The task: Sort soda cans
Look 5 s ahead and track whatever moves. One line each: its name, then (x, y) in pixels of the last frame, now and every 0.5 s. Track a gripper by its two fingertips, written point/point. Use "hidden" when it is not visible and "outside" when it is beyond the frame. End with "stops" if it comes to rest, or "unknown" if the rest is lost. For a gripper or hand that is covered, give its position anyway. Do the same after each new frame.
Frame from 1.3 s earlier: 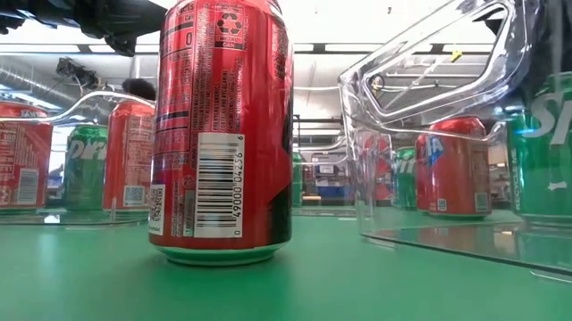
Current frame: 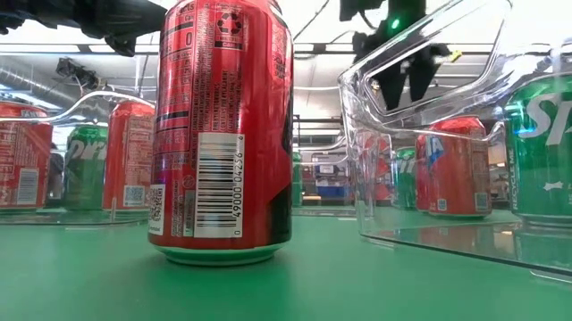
green Sprite can: (408, 177) (408, 177) (408, 177) (408, 177) (408, 177) (408, 177) (408, 177) (408, 177) (410, 177) (414, 169) (410, 105)
robot's left gripper: (177, 18)/(177, 18) (177, 23)/(177, 23) (176, 26)/(176, 25) (176, 26)/(176, 26) (176, 26)/(176, 26) (186, 56)/(186, 56) (191, 54)/(191, 54) (194, 56)/(194, 56) (193, 60)/(193, 60) (193, 59)/(193, 59) (203, 57)/(203, 57)
robot's right gripper: (391, 116)/(413, 109) (383, 135)/(406, 134) (391, 143)/(413, 144) (405, 124)/(406, 124) (401, 130)/(425, 132) (386, 141)/(417, 146) (386, 150)/(417, 153) (387, 141)/(417, 145) (400, 161)/(428, 160) (402, 163)/(423, 163) (394, 82)/(414, 88)

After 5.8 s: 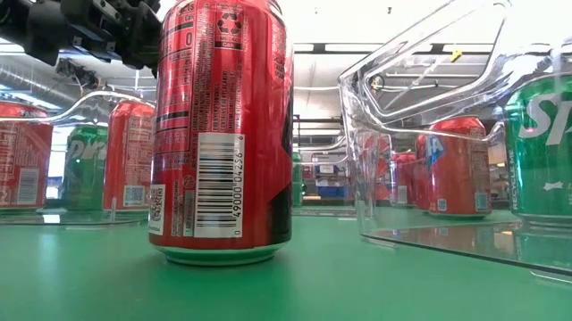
clear plastic bin: (463, 141) (463, 141) (463, 141) (465, 141) (477, 139) (496, 137) (503, 136) stops
robot's left gripper: (208, 47)/(208, 47) (208, 47)/(207, 47) (207, 48)/(207, 48) (207, 48)/(207, 48) (207, 48)/(207, 48) (207, 49)/(207, 49) (207, 49)/(207, 49) (207, 50)/(207, 50) (206, 52)/(206, 52) (207, 52)/(206, 52) (209, 61)/(209, 61)
robot's right gripper: outside outside outside outside outside outside outside outside outside outside (363, 28)/(366, 30)

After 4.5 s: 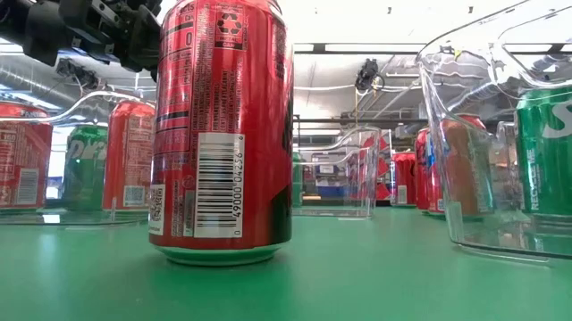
red Coke Zero can: (222, 129) (222, 129) (222, 129) (222, 129) (222, 129) (222, 129) (236, 111) (257, 90) (287, 141) (333, 167) (342, 168)
robot's left gripper: (207, 52)/(206, 52) (209, 61)/(209, 61) (208, 64)/(208, 64) (207, 70)/(207, 70) (208, 67)/(208, 66) (208, 65)/(208, 65) (209, 63)/(208, 63) (207, 70)/(207, 70) (201, 81)/(201, 81) (200, 86)/(200, 86) (200, 87)/(200, 87)
robot's right gripper: outside (363, 28)/(366, 30) (319, 74)/(322, 76) outside/(286, 29) outside outside/(222, 65) (223, 27)/(242, 78) (247, 60)/(265, 74) (286, 129)/(301, 134) (319, 153)/(335, 153) (331, 157)/(351, 158)

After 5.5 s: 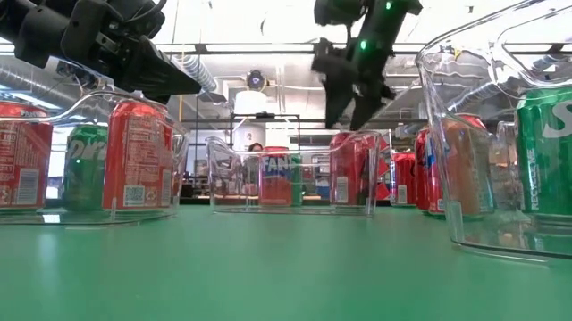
red Coke Zero can: (406, 179) (406, 179) (406, 179) (405, 178) (403, 161) (396, 98) (350, 86) (353, 116) (349, 144) (347, 160) (350, 165)
robot's right gripper: (326, 127)/(349, 132) (372, 107)/(390, 108) (384, 144)/(404, 144) (389, 165)/(408, 165) (391, 154)/(405, 155) (382, 55)/(394, 67) (345, 57)/(353, 73) (344, 92)/(352, 100) (339, 123)/(345, 127) (333, 137)/(341, 139) (337, 137)/(346, 139)

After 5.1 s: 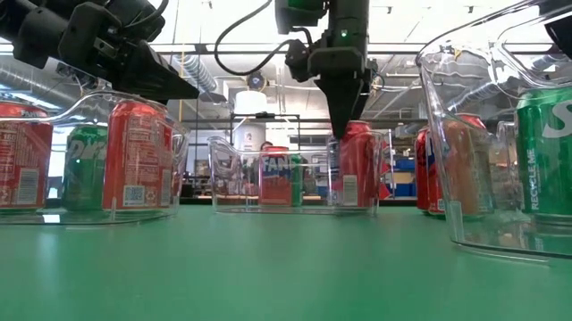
red Coke Zero can: (351, 166) (343, 166) (335, 167) stops
robot's left gripper: (197, 93)/(197, 93) (197, 93)/(197, 93) (197, 93)/(197, 93) (197, 93)/(197, 93) (197, 93)/(197, 93) (197, 93)/(197, 93) (197, 93)/(197, 93) (160, 72)/(160, 72) (127, 109)/(127, 109) (138, 78)/(138, 78) (149, 77)/(135, 54)
robot's right gripper: (337, 137)/(346, 139) (344, 125)/(350, 130) (322, 93)/(329, 102) (307, 132)/(309, 134) (317, 136)/(317, 136) (294, 130)/(294, 130) (302, 127)/(302, 128) (263, 96)/(267, 102) stops

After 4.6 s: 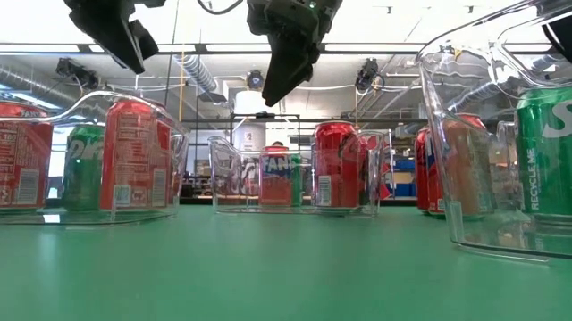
orange Fanta can: (136, 158) (136, 158) (134, 158) (134, 158) (126, 156) (74, 149) (17, 145) (2, 147) hidden hidden hidden
robot's left gripper: (142, 72)/(140, 70) (152, 84)/(137, 58) (146, 121)/(127, 103) (146, 123)/(128, 105) (137, 129)/(119, 113) (94, 110)/(72, 93) (21, 96)/outside outside outside outside outside

